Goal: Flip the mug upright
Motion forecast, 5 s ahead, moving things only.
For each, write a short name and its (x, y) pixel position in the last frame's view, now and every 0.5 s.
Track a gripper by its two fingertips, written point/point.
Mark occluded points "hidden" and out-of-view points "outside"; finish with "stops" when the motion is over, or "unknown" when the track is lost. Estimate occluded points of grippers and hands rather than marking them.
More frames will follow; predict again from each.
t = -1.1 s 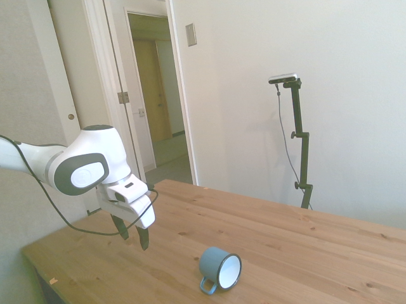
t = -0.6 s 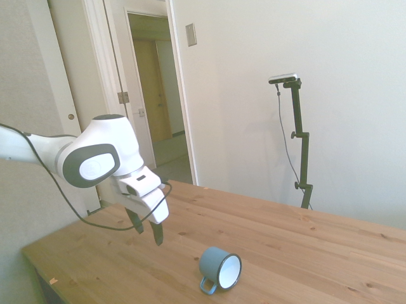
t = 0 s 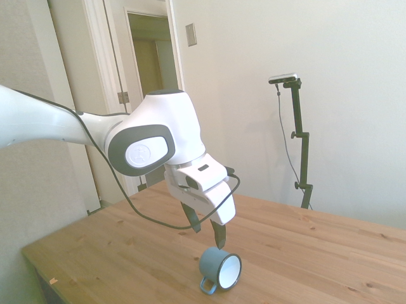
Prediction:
blue enamel mug: (220, 270) (220, 270) (220, 270) (220, 270) (220, 270) (220, 270) (220, 269) (219, 268) (217, 267) (213, 265) (208, 262)
gripper: (221, 245)/(200, 230) (244, 261)/(220, 241) (232, 266)/(210, 244) (230, 265)/(207, 243) (225, 268)/(202, 244) (228, 265)/(206, 241) (223, 262)/(204, 237) (218, 258)/(200, 233) (217, 258)/(200, 234) (213, 255)/(201, 237) (209, 251)/(202, 241)

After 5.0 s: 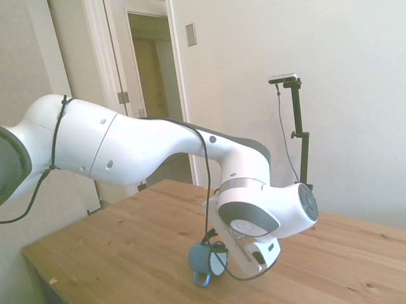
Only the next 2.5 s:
blue enamel mug: (208, 262) (211, 254) (211, 240) (211, 252) (212, 261) (214, 263)
gripper: (209, 251)/(202, 241) (205, 242)/(205, 242) (200, 225)/(200, 225) (201, 242)/(201, 242) (201, 252)/(201, 252) (203, 253)/(203, 253)

